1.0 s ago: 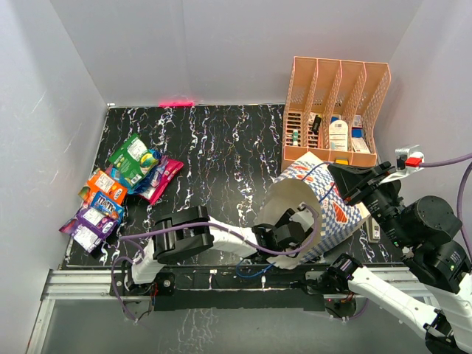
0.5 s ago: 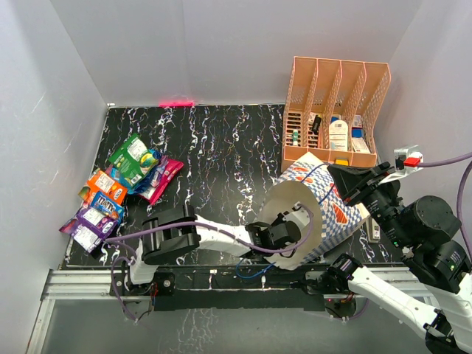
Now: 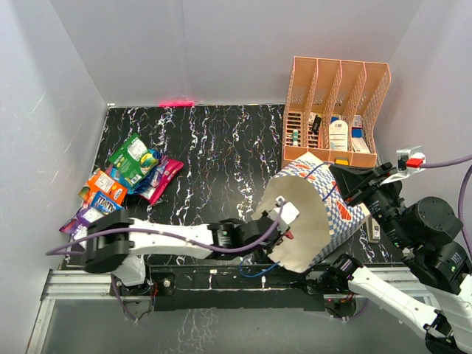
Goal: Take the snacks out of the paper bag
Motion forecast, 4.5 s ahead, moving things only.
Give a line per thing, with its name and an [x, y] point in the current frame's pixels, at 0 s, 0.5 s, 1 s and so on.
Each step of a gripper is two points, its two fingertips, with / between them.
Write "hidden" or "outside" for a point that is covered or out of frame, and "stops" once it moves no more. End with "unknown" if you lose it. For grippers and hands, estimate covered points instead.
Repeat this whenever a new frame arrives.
blue checkered paper bag: [311, 213] [312, 214] [311, 215] [310, 215] [304, 215] [260, 212] [262, 196] [280, 186] [279, 186] [275, 185]
small red snack packet: [285, 233] [260, 222] hidden hidden [108, 188] hidden hidden hidden [108, 188] [108, 188]
robot's left gripper: [278, 229]/[280, 231] [227, 204]/[230, 206] [141, 154]/[144, 153] [101, 182]/[104, 180] [100, 189]/[114, 177] [105, 173]/[124, 159] [111, 171]/[131, 159] [121, 167]/[144, 156] [140, 128]/[163, 121] [118, 96]/[144, 98]
robot's right gripper: [331, 163]/[331, 163] [333, 163]/[333, 163] [334, 164]/[335, 163] [330, 163]/[331, 163] [317, 162]/[318, 162] [281, 145]/[282, 144] [325, 141]/[326, 141] [328, 145]/[330, 145] [327, 145]/[356, 145] [376, 133]/[409, 131]

